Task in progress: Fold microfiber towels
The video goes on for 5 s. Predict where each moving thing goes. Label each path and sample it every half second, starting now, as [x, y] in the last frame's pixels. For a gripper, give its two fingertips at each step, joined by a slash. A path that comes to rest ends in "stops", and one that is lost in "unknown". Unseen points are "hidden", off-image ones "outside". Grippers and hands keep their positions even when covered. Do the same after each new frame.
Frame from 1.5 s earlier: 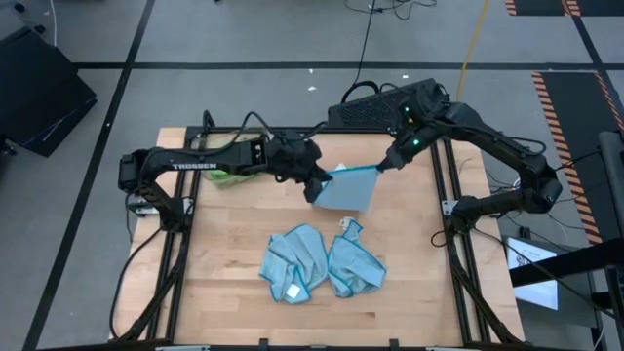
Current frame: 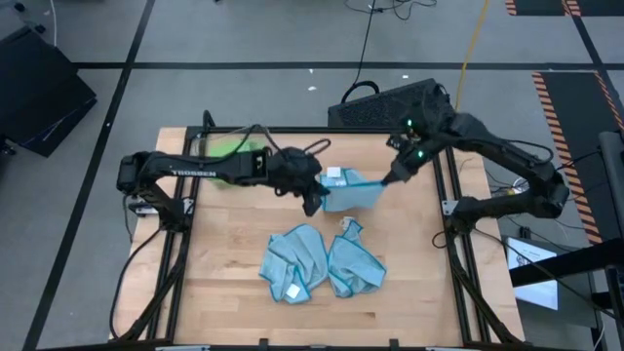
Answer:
blue microfiber towel: [347, 189] [343, 164] [338, 139] [335, 122] [336, 137] [339, 176] [333, 187] [331, 192] [331, 200] stops
robot's left gripper: [325, 193]/[325, 194] [325, 171]/[326, 172] [322, 115]/[322, 115] [318, 84]/[318, 84] [322, 123]/[323, 123] [317, 175]/[317, 175] [318, 205]/[318, 206] [317, 222]/[317, 222] [313, 206]/[313, 206] [308, 186]/[308, 186] [306, 176]/[306, 176]
robot's right gripper: [388, 182]/[388, 182] [378, 168]/[378, 168] [372, 125]/[372, 125] [370, 79]/[370, 79] [382, 120]/[382, 120] [378, 172]/[378, 172] [375, 205]/[375, 205] [373, 218]/[373, 218] [367, 208]/[367, 208] [356, 182]/[356, 182] [354, 174]/[354, 174]

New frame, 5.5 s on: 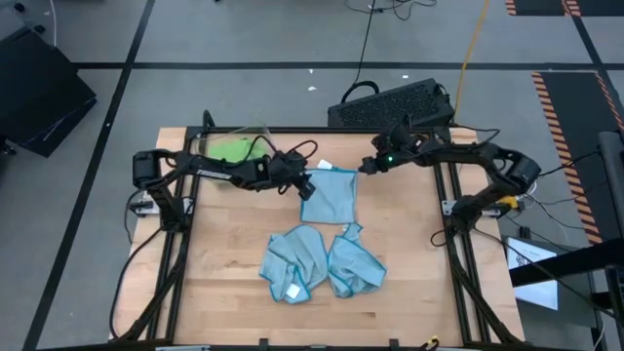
robot's left gripper: [306, 169]/[312, 175] [313, 197]/[315, 209] [319, 211]/[320, 228] [313, 210]/[314, 224] [313, 215]/[313, 217] [315, 207]/[315, 208] [313, 204]/[313, 204] [312, 199]/[312, 199] [312, 199]/[312, 199] [312, 200]/[312, 200] [314, 220]/[314, 220]
robot's right gripper: [357, 169]/[363, 168] [369, 197]/[371, 189] [362, 211]/[366, 202] [360, 217]/[363, 208] [350, 224]/[352, 214] [345, 220]/[345, 209] [341, 221]/[342, 206] [339, 223]/[340, 209] [338, 221]/[340, 208] [337, 219]/[337, 216] [343, 222]/[343, 222]

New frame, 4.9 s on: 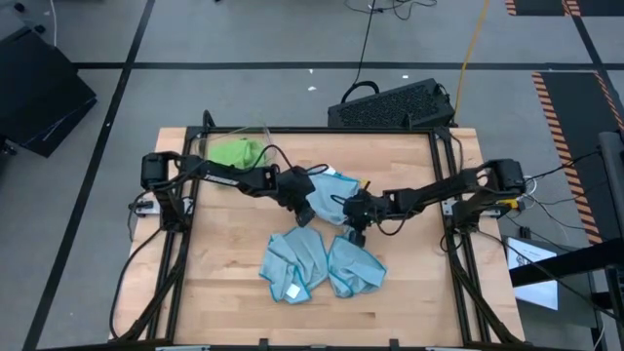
blue microfiber towel: [329, 196] [326, 207] [326, 199] [326, 201] [326, 209] [325, 210] [323, 207] [323, 207] [323, 207] [323, 207] [323, 199]
robot's left gripper: [313, 212]/[313, 212] [316, 219]/[317, 220] [310, 195]/[310, 196] [310, 214]/[310, 214] [311, 206]/[311, 207] [310, 194]/[310, 196] [312, 180]/[317, 190] [318, 202]/[320, 207] [320, 205]/[322, 210] [320, 204]/[322, 209] [318, 197]/[321, 202]
robot's right gripper: [342, 221]/[342, 221] [351, 218]/[351, 218] [348, 196]/[348, 195] [349, 210]/[349, 209] [349, 205]/[349, 205] [349, 202]/[350, 199] [360, 208]/[368, 208] [347, 207]/[361, 209] [336, 211]/[349, 215] [329, 212]/[338, 216] [334, 208]/[335, 208]

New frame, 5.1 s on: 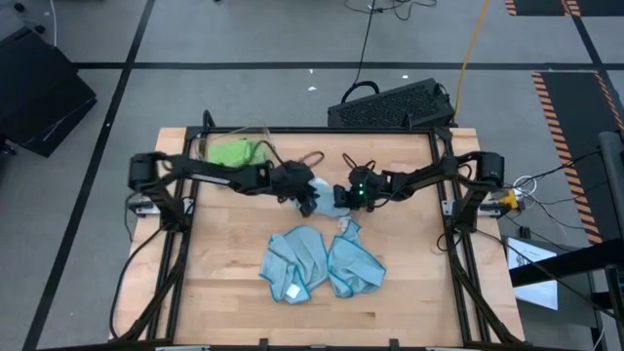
blue microfiber towel: [323, 197] [334, 166] [345, 147] [354, 137] [356, 130] [356, 128] [356, 126] [357, 124] [345, 107] [291, 95] [255, 127]
robot's left gripper: [316, 191]/[320, 196] [311, 180]/[318, 180] [334, 166]/[337, 152] [336, 154]/[334, 137] [336, 142]/[333, 123] [341, 148]/[337, 128] [354, 136]/[348, 117] [349, 124]/[347, 115] [339, 97]/[339, 97] [294, 84]/[294, 84] [254, 120]/[255, 120]
robot's right gripper: [334, 204]/[335, 205] [337, 167]/[338, 168] [356, 140]/[356, 141] [357, 137]/[358, 137] [358, 131]/[358, 132] [359, 127]/[359, 127] [359, 126]/[359, 126] [358, 128]/[358, 128] [360, 124]/[361, 131] [364, 129]/[366, 139] [368, 126]/[369, 137]

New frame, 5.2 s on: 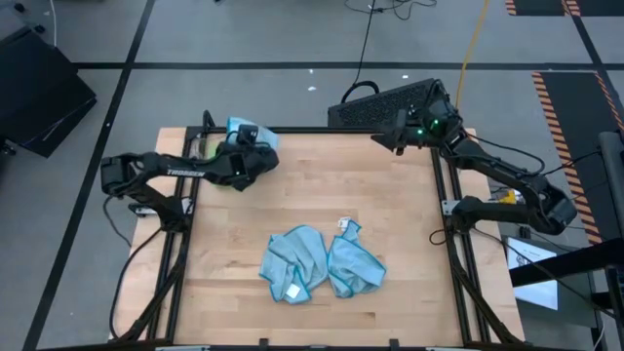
blue microfiber towel: [251, 138] [246, 139] [240, 144] [236, 148] [237, 150] [238, 153] stops
robot's left gripper: [246, 129]/[247, 128] [238, 130]/[238, 130] [234, 131]/[234, 130] [228, 139]/[230, 136] [225, 150]/[234, 141] [232, 167]/[238, 160] [239, 152]/[241, 151] [238, 159]/[238, 159] [232, 166]/[232, 166] [247, 169]/[248, 169] [263, 212]/[268, 219]
robot's right gripper: [370, 125]/[371, 136] [373, 123]/[373, 134] [373, 123]/[374, 134] [373, 122]/[374, 133] [369, 127]/[369, 138] [369, 126]/[370, 136] [369, 125]/[368, 135] [363, 136]/[363, 145] [356, 147]/[356, 155] [351, 166]/[352, 172] [349, 188]/[352, 192]

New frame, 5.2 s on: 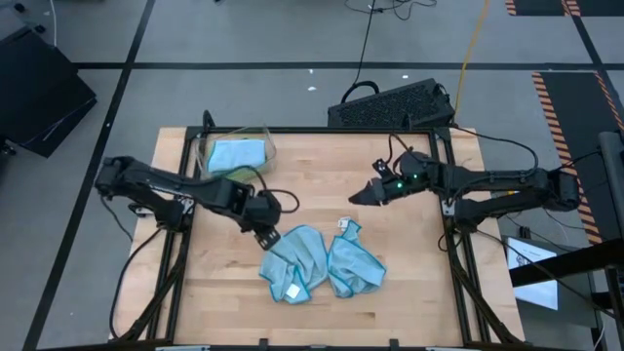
blue microfiber towel: [293, 263] [293, 263] [293, 263] [294, 263] [294, 262] [294, 261] [294, 259] [293, 257] [293, 257] [293, 256] [293, 243]
robot's left gripper: [262, 223]/[270, 232] [262, 250]/[274, 258] [248, 271]/[261, 279] [257, 270]/[266, 274] [267, 271]/[267, 271] [262, 243]/[262, 243] [264, 225]/[264, 225] [260, 236]/[260, 236] [255, 245]/[255, 246] [247, 238]/[256, 245] [279, 197]/[287, 211]
robot's right gripper: [349, 198]/[353, 200] [352, 208]/[357, 208] [354, 213]/[359, 212] [354, 213]/[359, 212] [353, 210]/[359, 209] [350, 197]/[358, 197] [333, 199]/[339, 199] [313, 223]/[320, 216] [314, 229]/[322, 222] [318, 232]/[319, 231] [324, 210]/[324, 210]

